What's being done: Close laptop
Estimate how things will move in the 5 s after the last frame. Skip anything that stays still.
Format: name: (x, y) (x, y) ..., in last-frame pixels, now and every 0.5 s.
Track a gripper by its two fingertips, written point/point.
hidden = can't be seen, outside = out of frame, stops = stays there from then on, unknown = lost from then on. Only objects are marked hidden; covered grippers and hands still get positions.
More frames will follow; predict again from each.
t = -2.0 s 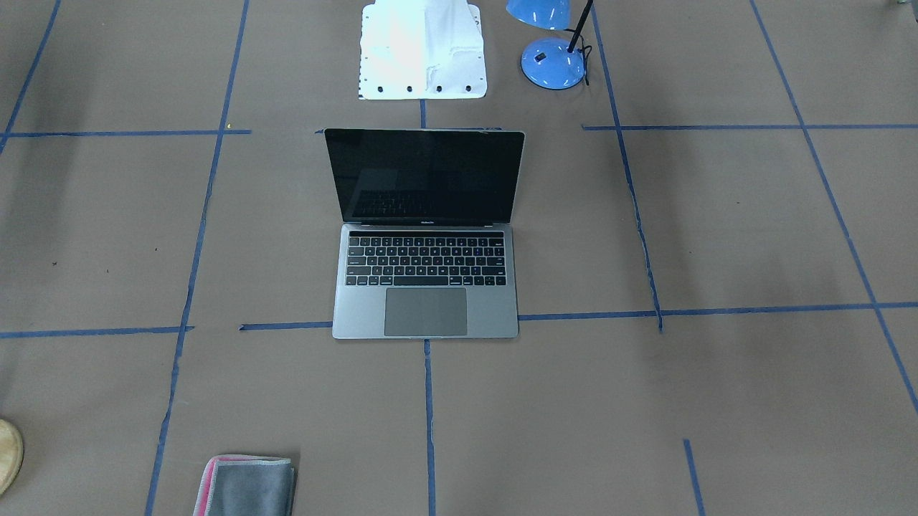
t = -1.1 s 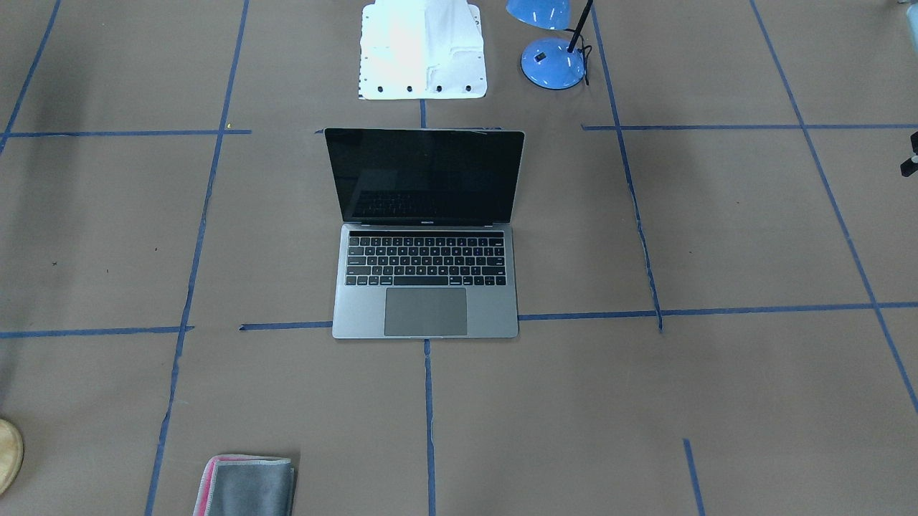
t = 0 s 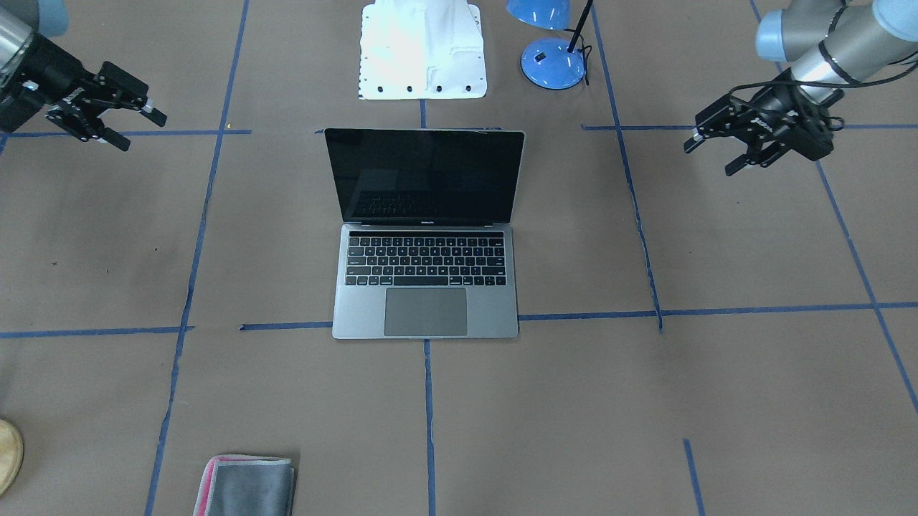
silver laptop: (425, 234) (425, 234) (425, 234) (425, 234) (425, 234) (425, 237) (425, 244) (425, 255) (425, 272) (424, 278) (423, 282)
robot's left gripper: (707, 172)/(670, 151) (586, 158)/(551, 135) (520, 139)/(492, 117) (491, 129)/(490, 129) (492, 136)/(492, 136) (502, 153)/(501, 152) (510, 170)/(510, 170) (508, 190)/(508, 190) (507, 213)/(507, 213) (504, 238)/(504, 238) (508, 281)/(508, 281)
robot's right gripper: (185, 123)/(151, 147) (267, 103)/(236, 126) (323, 90)/(302, 110) (349, 95)/(348, 95) (358, 105)/(358, 105) (365, 128)/(365, 128) (356, 147)/(356, 147) (353, 165)/(353, 165) (346, 192)/(346, 192) (357, 230)/(357, 230) (359, 281)/(359, 281)

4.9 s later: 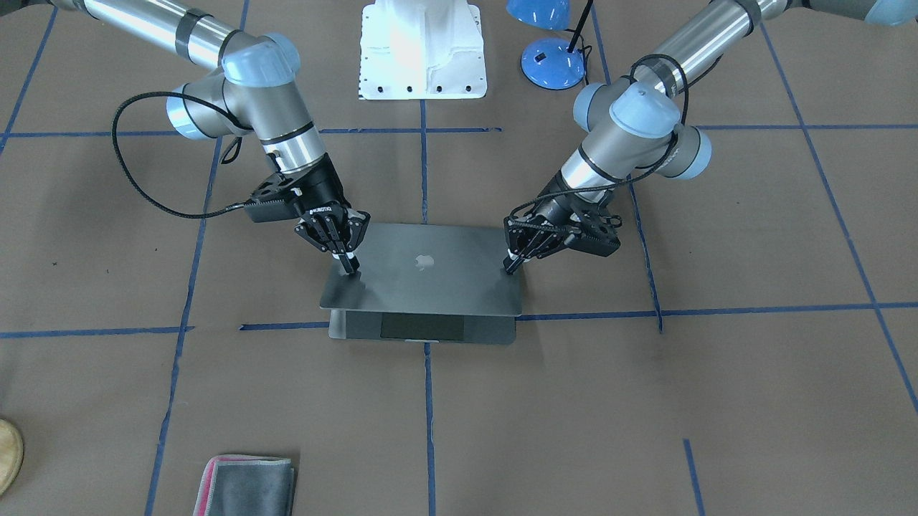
robot's left gripper: (507, 270)/(507, 270) (513, 294)/(512, 294) (558, 282)/(531, 278) (631, 260)/(591, 251) (741, 254)/(694, 240) (912, 232)/(855, 216) outside outside outside stops
robot's right gripper: (359, 270)/(359, 270) (358, 289)/(358, 289) (344, 272)/(310, 267) (287, 244)/(232, 244) (181, 238)/(120, 245) (42, 225)/outside outside outside stops

